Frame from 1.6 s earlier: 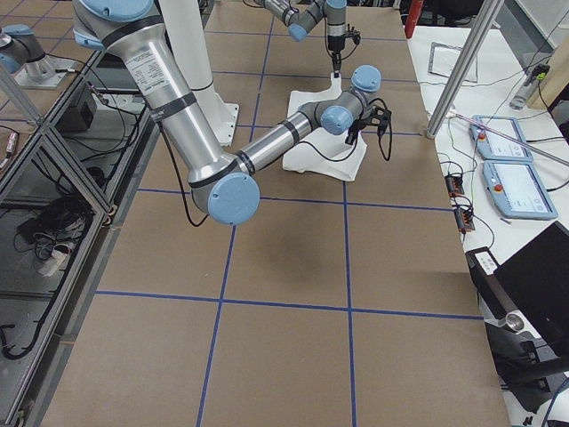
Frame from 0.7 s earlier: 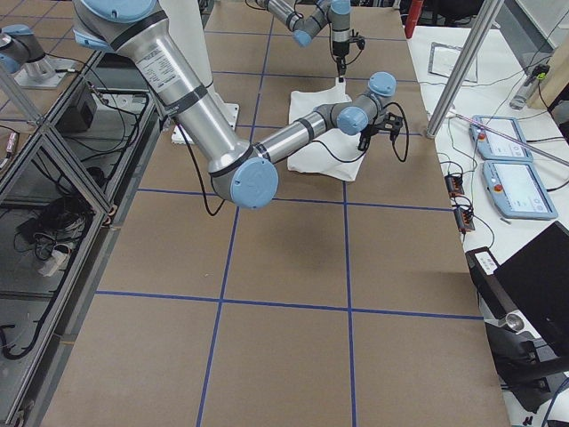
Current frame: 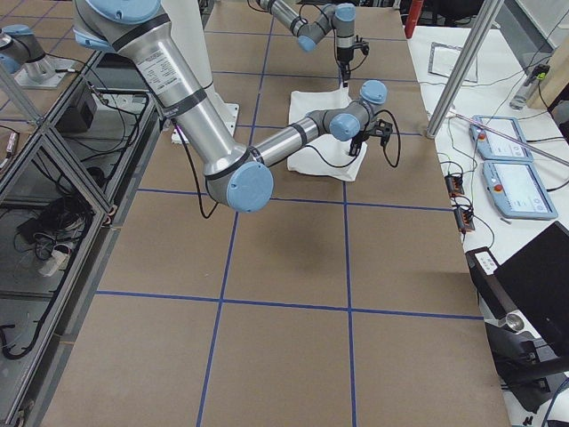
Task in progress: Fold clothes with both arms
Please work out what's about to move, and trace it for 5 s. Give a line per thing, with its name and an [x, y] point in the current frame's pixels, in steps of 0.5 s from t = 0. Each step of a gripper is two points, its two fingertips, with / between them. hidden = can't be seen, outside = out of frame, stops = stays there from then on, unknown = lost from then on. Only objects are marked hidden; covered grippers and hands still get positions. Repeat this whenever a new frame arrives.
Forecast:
white shirt: [326, 134] [326, 135] [326, 135] [326, 135] [326, 135] [323, 138] [316, 143] [307, 148] [292, 152] [277, 156] [269, 158]
robot's left gripper: [344, 86]/[344, 87] [348, 79]/[350, 85] [350, 71]/[353, 79] [349, 69]/[353, 77] [349, 69]/[353, 76] [349, 69]/[352, 76] [348, 69]/[352, 76] [349, 68]/[353, 75] [347, 69]/[351, 76] [341, 73]/[344, 79] [306, 87]/[310, 95]
robot's right gripper: [351, 154]/[351, 155] [353, 147]/[350, 159] [333, 148]/[330, 167] [304, 153]/[299, 170] [296, 155]/[292, 171] [293, 162]/[291, 169] [291, 169]/[290, 170] [262, 170]/[262, 170] [223, 166]/[223, 166] [213, 165]/[212, 167] [248, 136]/[242, 150]

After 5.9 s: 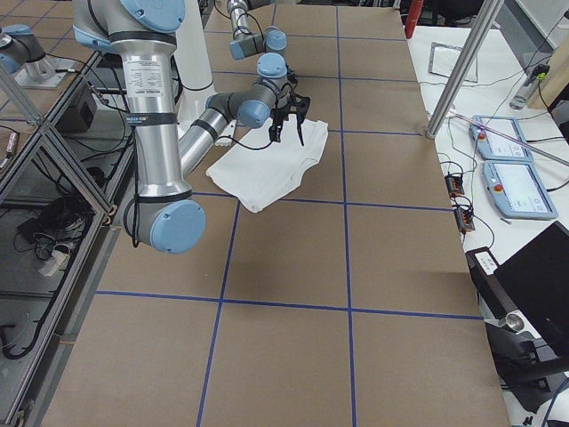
white shirt: [269, 158] [271, 158] [273, 158] [279, 156] [301, 147] [324, 138] [328, 137] [331, 137] stops
robot's left gripper: [267, 106]/[273, 115] [270, 109]/[274, 115] [274, 112]/[274, 112] [293, 106]/[293, 106] [323, 109]/[323, 109] [357, 104]/[357, 104] [375, 107]/[375, 108] [379, 108]/[380, 109] [374, 94]/[379, 100] [352, 76]/[355, 82] [322, 67]/[323, 73]
robot's right gripper: [286, 122]/[278, 141] [286, 122]/[279, 142] [287, 123]/[279, 143] [288, 124]/[280, 144] [290, 125]/[283, 145] [291, 125]/[283, 145] [293, 127]/[286, 147] [296, 128]/[288, 148] [303, 129]/[298, 148] [310, 124]/[310, 141] [320, 130]/[322, 144]

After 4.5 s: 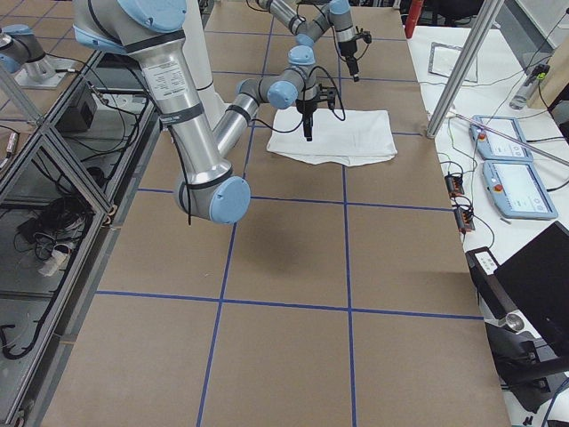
robot's left gripper: [351, 75]/[354, 81] [321, 67]/[322, 74] [311, 70]/[312, 77] [310, 71]/[310, 78] [307, 74]/[308, 81] stops
robot's right gripper: [311, 124]/[310, 141] [320, 130]/[323, 144] [327, 137]/[329, 149] [323, 141]/[326, 153] [320, 146]/[323, 157] [319, 148]/[322, 159] [320, 145]/[322, 156] [319, 146]/[321, 158] stops

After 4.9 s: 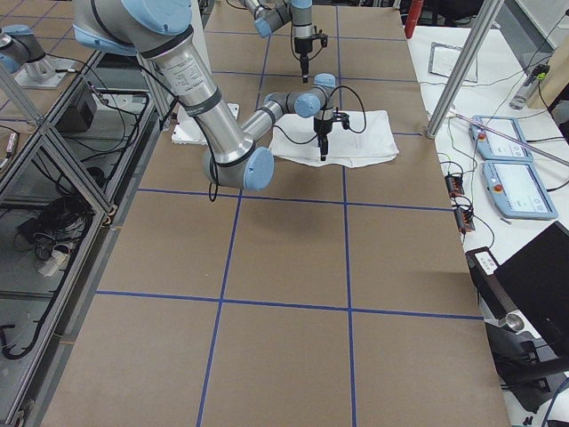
robot's left gripper: [304, 77]/[305, 84] [304, 77]/[304, 84] [303, 78]/[304, 85] [302, 79]/[303, 86] [301, 80]/[302, 86] [301, 80]/[302, 86] [301, 80]/[301, 86] [298, 81]/[299, 88] [297, 83]/[297, 89] [293, 85]/[293, 92] [278, 99]/[280, 106]
robot's right gripper: [320, 150]/[323, 161] [321, 150]/[324, 161] [321, 152]/[324, 163] [322, 158]/[325, 169] [322, 166]/[325, 178] [321, 158]/[326, 171] [310, 151]/[314, 164] [298, 152]/[301, 164] [289, 158]/[292, 170] [281, 156]/[284, 168] [285, 143]/[287, 157]

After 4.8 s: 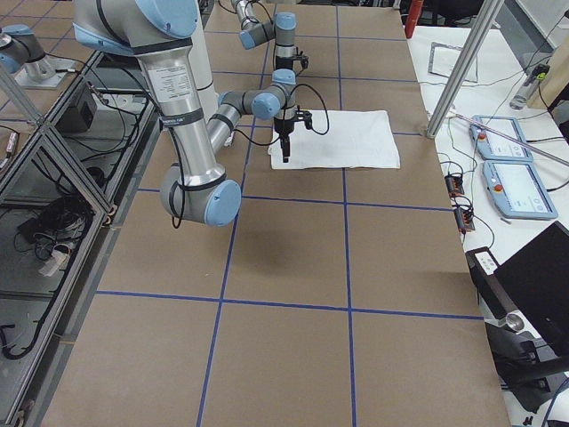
robot's left gripper: [282, 94]/[283, 101] [279, 105]/[282, 113] [279, 109]/[282, 116] stops
robot's right gripper: [283, 149]/[285, 162] [285, 136]/[287, 151] [285, 134]/[287, 148] [285, 133]/[287, 148] [285, 132]/[286, 147] [280, 132]/[275, 146] [280, 133]/[270, 146] [282, 138]/[271, 150] [283, 143]/[272, 155] stops

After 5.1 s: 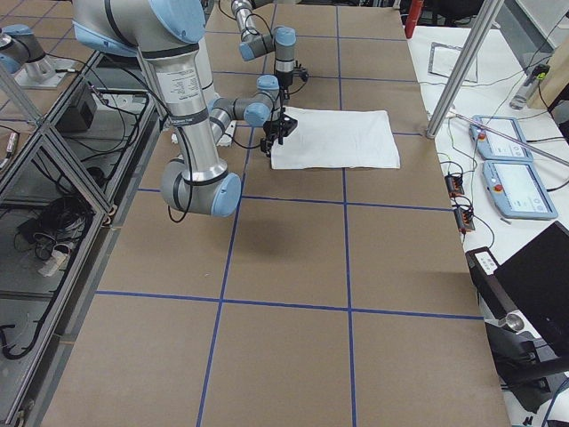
white shirt: [334, 139] [334, 139] [334, 139] [333, 139] [331, 140] [331, 140] [324, 139] [314, 136] [292, 132] [285, 131] [292, 132]
robot's left gripper: [282, 112]/[283, 112] [282, 112]/[283, 112] [282, 112]/[283, 112] [283, 112]/[283, 112] [283, 112]/[283, 112] [283, 112]/[283, 112] [280, 108]/[281, 108] [267, 99]/[267, 100] [247, 87]/[247, 87] [240, 82]/[240, 82] [271, 83]/[271, 83]
robot's right gripper: [280, 145]/[269, 157] [277, 146]/[266, 158] [276, 147]/[265, 158] [276, 147]/[265, 158] [273, 148]/[268, 153] [272, 146]/[271, 147] [270, 141]/[270, 142] [258, 126]/[258, 127] [237, 111]/[236, 112] [238, 108]/[237, 109] [265, 114]/[265, 115]

